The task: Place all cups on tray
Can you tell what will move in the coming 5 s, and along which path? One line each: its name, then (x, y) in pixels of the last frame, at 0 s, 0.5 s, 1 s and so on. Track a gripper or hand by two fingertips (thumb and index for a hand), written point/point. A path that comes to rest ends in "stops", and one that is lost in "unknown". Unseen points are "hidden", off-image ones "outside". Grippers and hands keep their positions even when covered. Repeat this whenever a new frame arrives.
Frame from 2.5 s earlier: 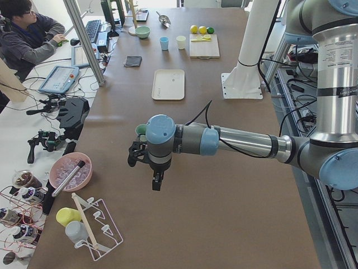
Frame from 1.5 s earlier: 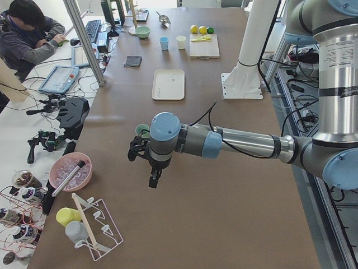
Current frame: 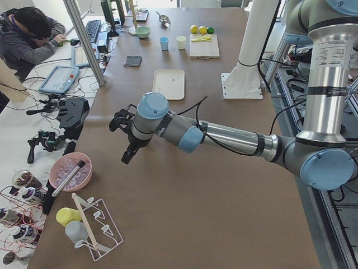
green cup: hidden hidden hidden (143, 132) (144, 129) (145, 119) (145, 102) (151, 97) (156, 92) stops
hand on the left: (44, 40)/(48, 41) (44, 40)/(48, 41) (44, 40)/(48, 41) (44, 40)/(48, 41) (44, 40)/(48, 41) (44, 40)/(48, 41) (44, 39)/(47, 41) (45, 36)/(43, 38) (45, 32)/(40, 36) (47, 29)/(40, 33) (51, 26)/(44, 31)
robot's left gripper: (126, 158)/(138, 142) (125, 148)/(134, 133) (133, 141)/(140, 127) (136, 140)/(141, 128) (142, 137)/(144, 133) (141, 126)/(141, 126) (144, 101)/(144, 100) (155, 93)/(156, 92) (159, 92)/(159, 92) (157, 91)/(158, 89) (148, 89)/(151, 80)
robot's right gripper: (169, 2)/outside (160, 12)/(161, 8) (159, 23)/(160, 18) (160, 26)/(161, 21) (160, 27)/(161, 21) (161, 27)/(161, 22) (161, 27)/(162, 22) (162, 29)/(162, 23) (162, 31)/(163, 25) (163, 33)/(164, 27) (164, 35)/(165, 30)

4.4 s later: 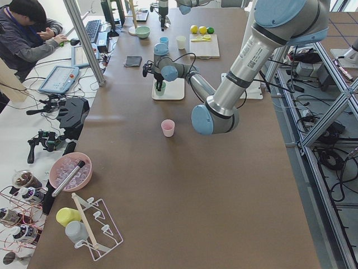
blue cup: (164, 43) (164, 43) (163, 44) (162, 44) (161, 46) (163, 58) (165, 67) (163, 68) (161, 69) stops
robot's left gripper: (159, 91)/(159, 91) (150, 89)/(152, 82) (147, 90)/(151, 79) (145, 92)/(150, 81) (142, 103)/(147, 91) (147, 121)/(153, 109) (149, 125)/(155, 113) (149, 125)/(155, 113) (150, 126)/(156, 114) (153, 131)/(159, 119) (162, 136)/(166, 126)
robot's right gripper: (163, 32)/(163, 26) (164, 35)/(164, 29) (164, 39)/(165, 35) (164, 40)/(164, 39) (161, 42)/(161, 42) (162, 55)/(162, 54) (166, 64)/(166, 64) (163, 65)/(163, 65) (161, 66)/(163, 63) (158, 52)/(162, 47) (162, 38)/(165, 32)

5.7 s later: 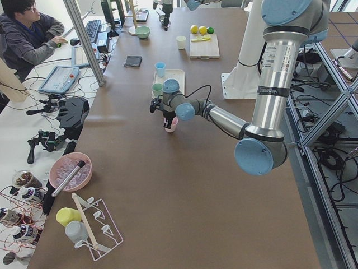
pink cup: (171, 124) (172, 112) (173, 99) (175, 87) (174, 88) (174, 89) (174, 90) (174, 90) (174, 90) hidden hidden
cream cup: (181, 42) (181, 42) (181, 42) (181, 42) (181, 42) (181, 42) (181, 43) (179, 45) (177, 48) (178, 56) (179, 65)
robot's left gripper: (169, 127)/(169, 126) (167, 105)/(168, 104) (174, 94)/(174, 94) (174, 91)/(174, 90) (168, 85)/(171, 76) (160, 83)/(163, 72) (158, 83)/(162, 72) (153, 86)/(158, 76) (144, 97)/(151, 86) (135, 118)/(145, 107) (136, 124)/(145, 112)
robot's right gripper: (166, 30)/(168, 24) (172, 29)/(173, 23) (175, 28)/(175, 22) (176, 29)/(176, 22) (176, 31)/(177, 25) (180, 37)/(181, 31) (181, 39)/(182, 35) (180, 39)/(181, 39) (177, 44)/(177, 44) (178, 54)/(178, 54) (179, 61)/(179, 61)

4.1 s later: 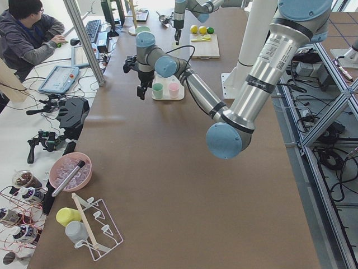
cream cup: (177, 48) (178, 57) (179, 67) stops
robot's left gripper: (142, 101)/(149, 90) (135, 121)/(144, 109) (136, 124)/(145, 112) (136, 125)/(146, 113) (134, 138)/(144, 125) (132, 176)/(144, 159) (145, 206)/(155, 186) (157, 215)/(165, 193) (166, 218)/(173, 196) stops
robot's right gripper: (177, 46)/(177, 46) (178, 56)/(178, 56) (180, 62)/(180, 61) (177, 62)/(179, 58) (169, 47)/(172, 42) (163, 25)/(164, 20) (167, 6)/(167, 0) (179, 6)/(179, 1) stops

